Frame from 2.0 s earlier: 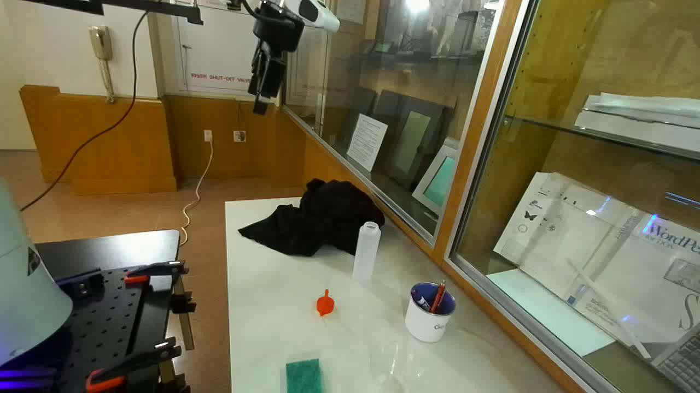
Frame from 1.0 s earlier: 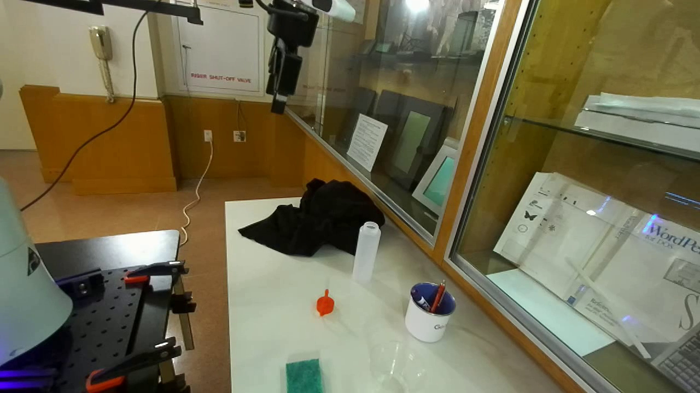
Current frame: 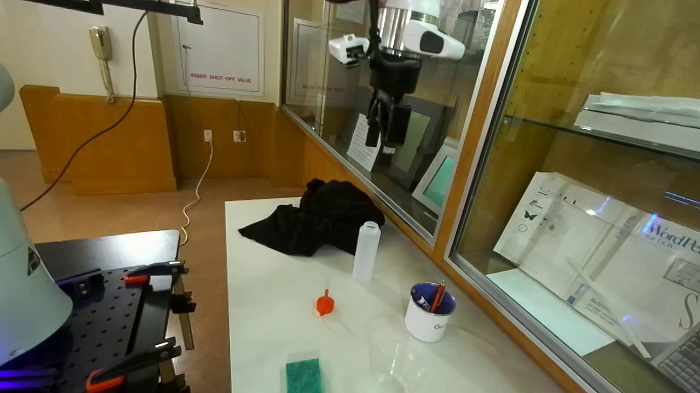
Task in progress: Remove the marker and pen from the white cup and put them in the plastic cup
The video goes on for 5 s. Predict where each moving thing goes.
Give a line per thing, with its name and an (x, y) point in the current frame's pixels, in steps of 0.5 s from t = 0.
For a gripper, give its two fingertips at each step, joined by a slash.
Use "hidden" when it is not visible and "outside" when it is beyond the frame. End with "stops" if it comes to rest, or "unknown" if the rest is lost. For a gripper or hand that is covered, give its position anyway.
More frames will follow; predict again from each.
purple Expo marker: (427, 312) (427, 312) (427, 312) (427, 312) (427, 312) (427, 312) (427, 312) (427, 311) (428, 310) (427, 304) (419, 279)
gripper: (385, 165)/(372, 147) (406, 208)/(391, 187) (405, 220)/(393, 197) (411, 256)/(402, 230) (420, 284)/(414, 255) (421, 303)/(416, 273) (423, 309)/(419, 282) (425, 307)/(422, 290) (426, 299)/(425, 294) (421, 291)/(420, 285) (420, 255)/(420, 250)

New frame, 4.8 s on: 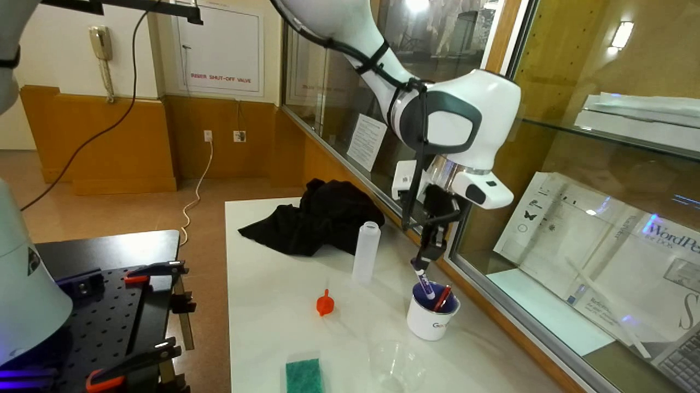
purple Expo marker: (427, 288) (407, 265) (404, 286) (402, 311) (400, 335) (397, 349) (394, 363) stops
gripper: (422, 269)/(422, 263) (408, 245)/(409, 241) (391, 272)/(394, 268) (415, 308)/(419, 302) (397, 314)/(403, 309) (380, 327)/(385, 322) (389, 343)/(394, 338) (393, 350)/(400, 343) (388, 353)/(408, 331) (410, 323)/(427, 294) (428, 291)/(424, 260)

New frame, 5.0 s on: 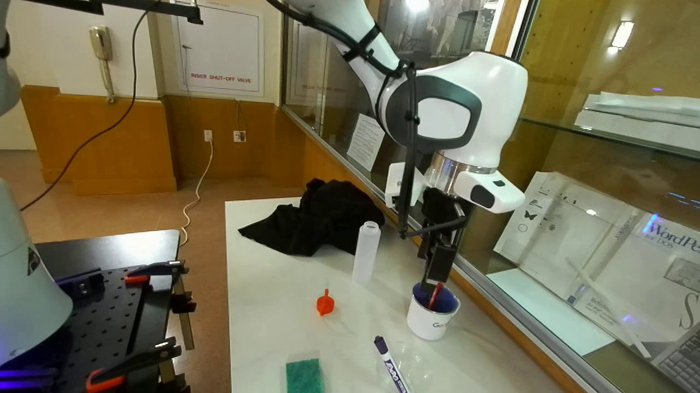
gripper: (428, 291)/(424, 260) (421, 289)/(413, 257) (452, 303)/(428, 271) (462, 300)/(427, 274) (458, 293)/(424, 274) (452, 299)/(427, 285) (447, 297)/(435, 290) (447, 298)/(432, 290) (443, 299)/(430, 293) (439, 301)/(433, 298) (447, 298)/(441, 295)

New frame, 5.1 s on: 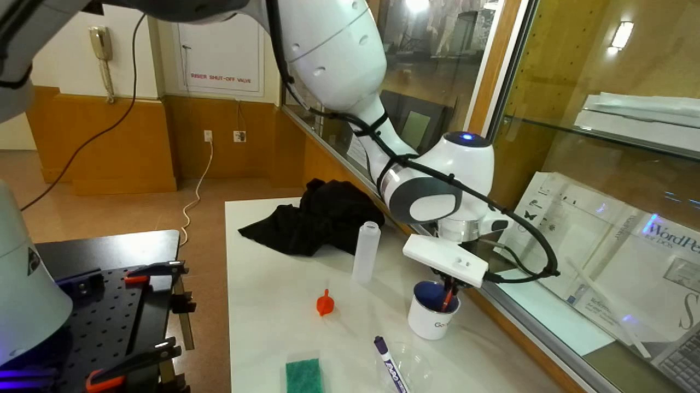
red pen: (446, 301) (468, 267) (487, 272) (493, 317) (462, 334) (436, 347) (434, 347) (427, 354) (421, 366) stops
gripper: (454, 292)/(448, 290) (476, 255)/(470, 253) (501, 259)/(495, 255) (501, 312)/(497, 306) (438, 334)/(439, 328) (445, 348)/(447, 342) (443, 346)/(445, 340) (432, 355)/(434, 349) (427, 362)/(429, 356) (426, 371)/(433, 346) (445, 346)/(451, 309)

